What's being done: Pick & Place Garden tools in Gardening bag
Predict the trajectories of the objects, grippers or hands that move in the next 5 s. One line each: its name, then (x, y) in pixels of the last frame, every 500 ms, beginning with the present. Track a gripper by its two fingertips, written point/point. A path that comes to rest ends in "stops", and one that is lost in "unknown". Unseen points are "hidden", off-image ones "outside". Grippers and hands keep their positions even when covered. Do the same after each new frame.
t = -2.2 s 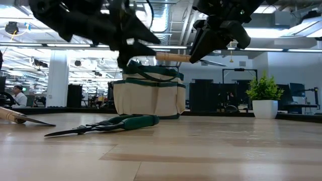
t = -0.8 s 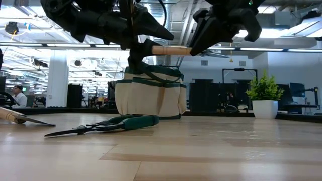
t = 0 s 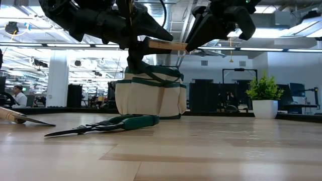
wooden-handled trowel: (186, 48) (185, 48) (182, 46) (178, 43) (175, 41) (172, 26) (170, 15) (170, 14) (170, 13) (170, 14) (174, 21)
robot's left gripper: (171, 47)/(172, 37) (171, 46)/(171, 42) (172, 41)/(172, 38) (171, 40)/(171, 37) (159, 43)/(160, 41) (153, 34)/(153, 32) (154, 21)/(154, 19) (154, 19)/(154, 17) (154, 19)/(154, 17) (154, 23)/(154, 21) (154, 24)/(154, 20)
robot's right gripper: (186, 48)/(185, 47) (186, 48)/(185, 47) (187, 40)/(181, 36) (214, 25)/(207, 26) outside (218, 21)/(218, 21) (217, 22)/(217, 24) (196, 6)/(196, 20) (182, 10)/(182, 22) (182, 10)/(182, 11) (182, 16)/(182, 16)

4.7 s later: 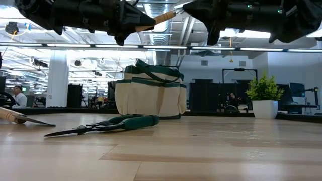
wooden-handled trowel: (170, 15) (176, 25) (180, 35) (173, 48) (160, 50) (150, 49) (149, 49) (150, 49) (150, 49) (151, 49) (152, 46)
robot's left gripper: (154, 23)/(154, 21) (154, 23)/(154, 17) (154, 28)/(154, 20) (155, 27)/(154, 12) (155, 28)/(155, 13) (155, 30)/(155, 15) (155, 30)/(155, 15) (160, 29)/(160, 20) (160, 21)/(160, 21) (160, 21)/(160, 21) (160, 19)/(160, 19)
robot's right gripper: (182, 11)/(182, 11) (185, 20)/(185, 20) (191, 17)/(191, 17) (182, 32)/(182, 32) (166, 33)/(166, 33) (156, 30)/(156, 30) (154, 22)/(154, 22) (156, 25)/(156, 25) (156, 25)/(156, 25) (156, 26)/(156, 26) (163, 17)/(159, 24)

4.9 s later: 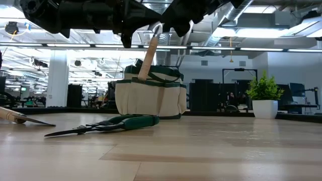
wooden-handled trowel: (151, 45) (154, 50) (144, 41) (129, 39) (117, 37) (123, 47) (128, 59) (127, 74) (125, 81) (122, 78) (120, 76)
robot's left gripper: (160, 18)/(160, 18) (160, 21)/(160, 21) (151, 13)/(151, 13) (127, 10)/(127, 10) (118, 14)/(118, 14) (125, 24)/(125, 24) (131, 38)/(131, 38) (134, 59)/(134, 59) (124, 70)/(124, 70) (123, 54)/(124, 53) (117, 21)/(119, 17)
robot's right gripper: (160, 19)/(157, 24) (166, 21)/(161, 32) (186, 50)/(182, 59) (186, 54)/(185, 54) (174, 58)/(174, 58) (187, 43)/(187, 43) (191, 41)/(191, 41) stops

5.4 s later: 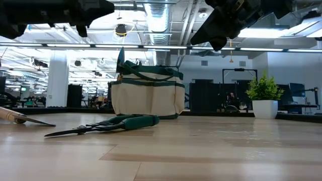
green-handled garden shears: (111, 125) (111, 125) (111, 125) (111, 125) (111, 125) (111, 125) (113, 125) (123, 125) (134, 125) (136, 125) (136, 125)
robot's left gripper: (114, 8)/(114, 6) outside outside outside outside (106, 31)/(106, 31) (113, 83)/(113, 83) (106, 112)/(106, 112) (140, 118)/(140, 118) (160, 95)/(160, 95) (137, 29)/(137, 29)
robot's right gripper: (191, 41)/(191, 41) (188, 41)/(188, 41) (168, 70)/(168, 70) (153, 93)/(150, 93) (159, 107)/(151, 104) (161, 91)/(157, 91) (174, 53)/(174, 53) (181, 42)/(181, 42) (187, 48)/(187, 48) (192, 52)/(192, 52) (176, 63)/(176, 63)

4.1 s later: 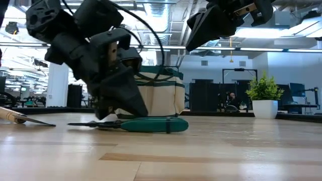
green-handled garden shears: (136, 125) (136, 125) (137, 125) (137, 125) (138, 125) (139, 125) (151, 123) (163, 122) (195, 108) (203, 86) (200, 67)
robot's left gripper: (146, 114)/(146, 114) (157, 83)/(157, 83) (128, 22)/(128, 22) (107, 10)/(107, 10) (107, 11)/(107, 11) (107, 10)/(107, 10) (107, 10)/(107, 10) (107, 10)/(107, 10) (107, 10)/(107, 10) (107, 10)/(107, 10) (132, 49)/(133, 46)
robot's right gripper: (187, 48)/(187, 48) (194, 53)/(194, 53) (168, 71)/(168, 71) (155, 103)/(153, 102) (161, 115)/(155, 114) (162, 121)/(159, 120) (173, 131)/(172, 129) (182, 125)/(181, 125) (203, 105)/(203, 105) (212, 83)/(212, 83) (209, 70)/(209, 69)

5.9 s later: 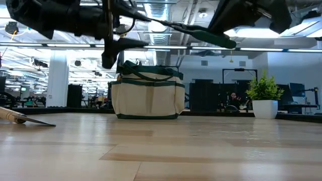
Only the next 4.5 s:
green-handled garden shears: (195, 33) (195, 33) (195, 34) (194, 37) (193, 38) (194, 34) (194, 29) (191, 26) (191, 18) (192, 10)
robot's left gripper: (148, 42)/(150, 21) (159, 43)/(162, 20) (178, 36)/(180, 12) (178, 33)/(178, 27) (178, 33)/(178, 32) (178, 32)/(178, 31) (178, 32)/(178, 32) (178, 32)/(178, 32) (181, 19)/(181, 19) (182, 12)/(182, 11)
robot's right gripper: (207, 35)/(206, 35) (207, 35)/(206, 35) (206, 36)/(206, 35) (205, 38)/(205, 37) (205, 38)/(205, 37) (204, 35)/(202, 32) (208, 3)/outside (250, 2)/(247, 2) (248, 26)/(247, 27) (239, 15)/(239, 15)

